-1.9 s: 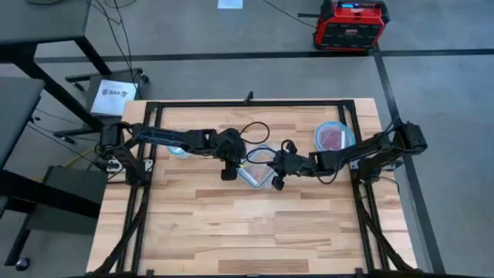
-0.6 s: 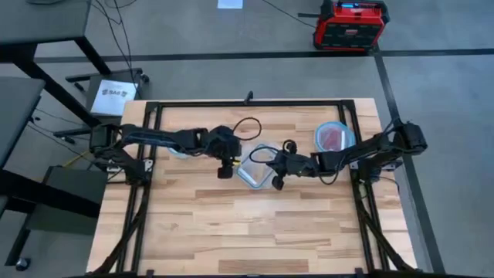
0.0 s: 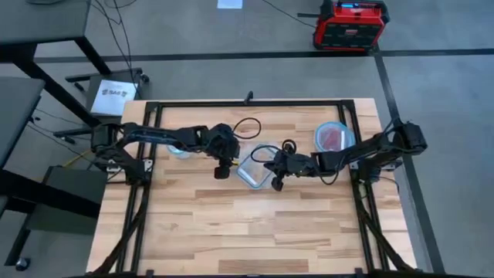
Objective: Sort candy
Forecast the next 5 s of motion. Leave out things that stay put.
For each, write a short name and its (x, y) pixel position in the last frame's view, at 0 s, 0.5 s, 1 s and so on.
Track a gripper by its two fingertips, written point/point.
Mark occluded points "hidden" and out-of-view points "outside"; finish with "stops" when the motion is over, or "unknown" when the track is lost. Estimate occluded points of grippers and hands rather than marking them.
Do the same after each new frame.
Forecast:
clear rectangular container with blue-rimmed lid: (258, 166) (261, 168) (261, 175) (265, 174) (268, 172) (268, 171) (268, 171) (268, 172) (267, 172) stops
left gripper: (239, 158)/(239, 155) (242, 172)/(243, 169) (246, 178)/(247, 175) (250, 178)/(250, 175) (248, 172)/(248, 169) (245, 169)/(245, 166) (246, 170)/(246, 168) (248, 171)/(248, 169) (249, 173)/(249, 170) (249, 174)/(250, 171) (259, 178)/(259, 176)
right gripper: (263, 166)/(263, 164) (269, 164)/(269, 162) (264, 163)/(264, 161) (269, 168)/(269, 166) (263, 171)/(263, 168) (252, 171)/(252, 169) (249, 171)/(249, 169) (253, 172)/(253, 170) (262, 173)/(262, 171) (271, 174)/(271, 172) (269, 166)/(269, 164)

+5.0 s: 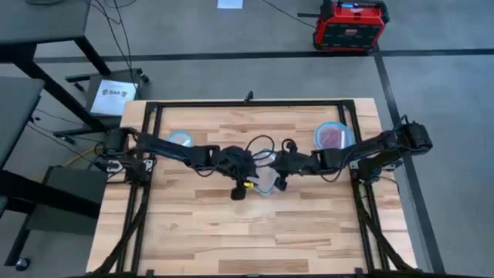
clear rectangular container with blue-rimmed lid: (263, 171) (264, 173) (264, 172) (263, 172) (264, 171) (269, 171) (271, 171) (268, 173) (262, 172) (262, 173) (265, 183)
left gripper: (259, 178)/(259, 176) (248, 160)/(249, 157) (250, 163)/(251, 160) (247, 163)/(247, 161) (249, 165)/(249, 163) (255, 158)/(256, 156) (259, 157)/(260, 155) (256, 173)/(257, 170) (247, 171)/(248, 168) (246, 170)/(246, 167) (249, 180)/(250, 177)
right gripper: (269, 166)/(269, 164) (256, 166)/(256, 164) (254, 167)/(255, 164) (253, 167)/(253, 164) (252, 167)/(253, 165) (264, 170)/(265, 168) (272, 177)/(273, 174) (277, 172)/(277, 169) (276, 172)/(277, 170) (276, 174)/(277, 171) (276, 168)/(277, 165)

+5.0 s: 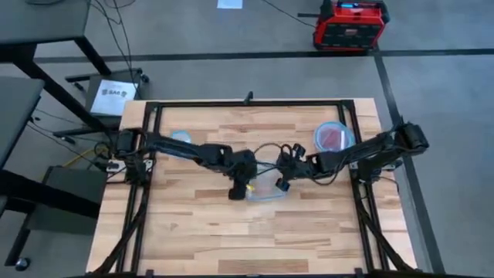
clear rectangular container with blue-rimmed lid: (265, 183) (262, 195) (266, 194) (275, 186) (281, 180) stops
left gripper: (249, 180)/(250, 177) (245, 177)/(246, 175) (249, 182)/(251, 181) (255, 177)/(256, 175) (259, 172)/(261, 170) (260, 173)/(262, 171) (256, 173)/(257, 171) (254, 173)/(256, 171) (258, 174)/(259, 172) (254, 173)/(256, 171) (245, 171)/(246, 169)
right gripper: (276, 168)/(277, 165) (273, 180)/(274, 178) (277, 187)/(278, 185) (275, 183)/(276, 181) (273, 180)/(274, 177) (268, 180)/(269, 177) stops

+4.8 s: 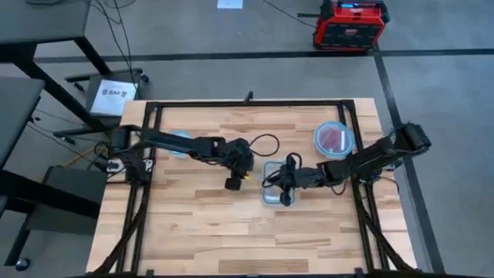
clear rectangular container with blue-rimmed lid: (279, 183) (276, 175) (281, 161) (288, 144) (290, 137) stops
left gripper: (249, 171)/(251, 169) (238, 171)/(239, 168) (232, 164)/(233, 161) (228, 155)/(228, 153) (219, 153)/(219, 150) (213, 156)/(213, 153) (210, 158)/(210, 156) (206, 160)/(206, 158) (201, 167)/(201, 164) (197, 170)/(197, 168) (196, 171)/(196, 169)
right gripper: (266, 181)/(266, 179) (270, 176)/(271, 173) (274, 178)/(275, 176) (278, 182)/(278, 180) (289, 175)/(289, 173) (297, 163)/(297, 160) (302, 159)/(302, 156) (306, 159)/(306, 157) stops

